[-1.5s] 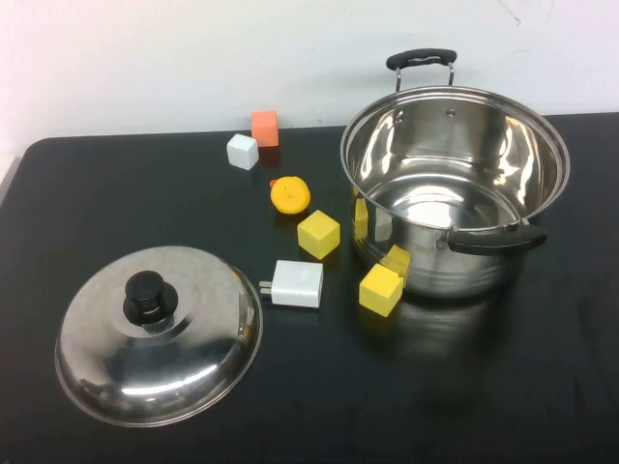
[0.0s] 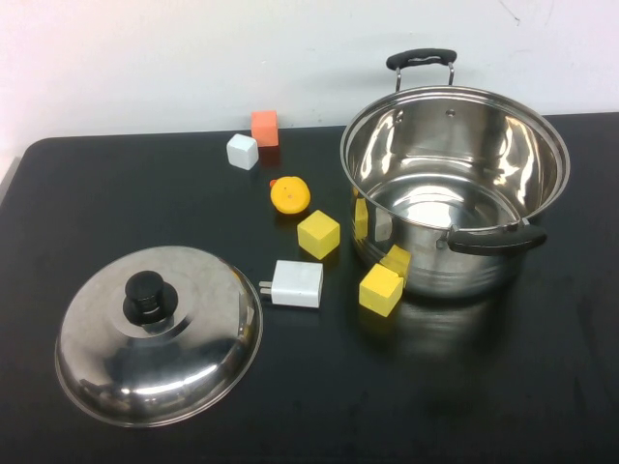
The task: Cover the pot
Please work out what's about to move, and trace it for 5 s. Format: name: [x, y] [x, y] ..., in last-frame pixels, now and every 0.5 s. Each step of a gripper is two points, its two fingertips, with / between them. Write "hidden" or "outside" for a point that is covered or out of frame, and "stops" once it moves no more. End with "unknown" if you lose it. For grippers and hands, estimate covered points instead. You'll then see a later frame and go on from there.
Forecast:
steel lid with black knob: [159, 335] [159, 335] [159, 335] [159, 335] [159, 335] [159, 335] [156, 336] [203, 210] [338, 123] [428, 125] [452, 137]
robot's left gripper: outside outside outside outside [92, 227]/[145, 231] [144, 276]/[192, 282] [153, 278]/[181, 281] [172, 153]/[204, 157] [359, 31]/[393, 38] [447, 67]/[480, 76] [472, 78]/[504, 90]

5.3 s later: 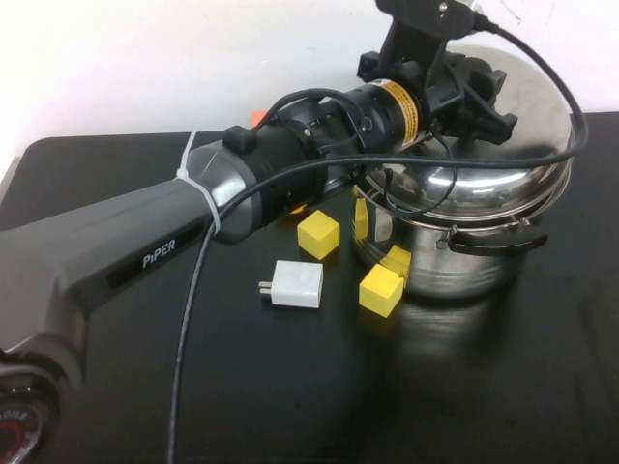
steel lid with black knob: [467, 132] [458, 142] [458, 147] [455, 145] [444, 145] [436, 149] [433, 154] [431, 154] [412, 152] stops
steel pot with black handles: [453, 184] [453, 184] [451, 183] [446, 182] [438, 182] [433, 184] [431, 186] [429, 186] [411, 186] stops
yellow cube: [318, 235] [318, 235] [318, 235] [318, 235] [315, 236] [314, 238] [313, 239] [312, 239] [298, 238] stops
yellow cube: [381, 290] [381, 290] [380, 291] [379, 291] [376, 293] [375, 296] [374, 298] [373, 299] [365, 303] stops
robot's left gripper: [485, 72]/[518, 83] [475, 85]/[508, 94] [476, 92]/[508, 100] [464, 97]/[496, 103] [452, 99]/[485, 106] [450, 104]/[483, 111] [442, 111]/[475, 117] [436, 109]/[479, 116] [404, 74]/[459, 84] outside outside

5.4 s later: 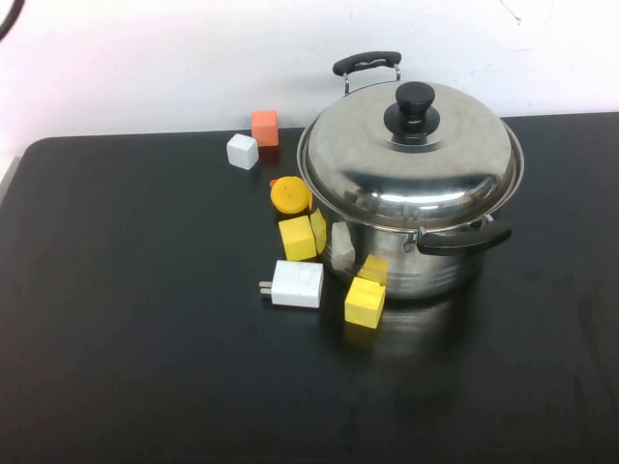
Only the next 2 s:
robot's left gripper: outside outside [169, 237]/[169, 237] [81, 421]/[81, 421] [53, 445]/[53, 445]

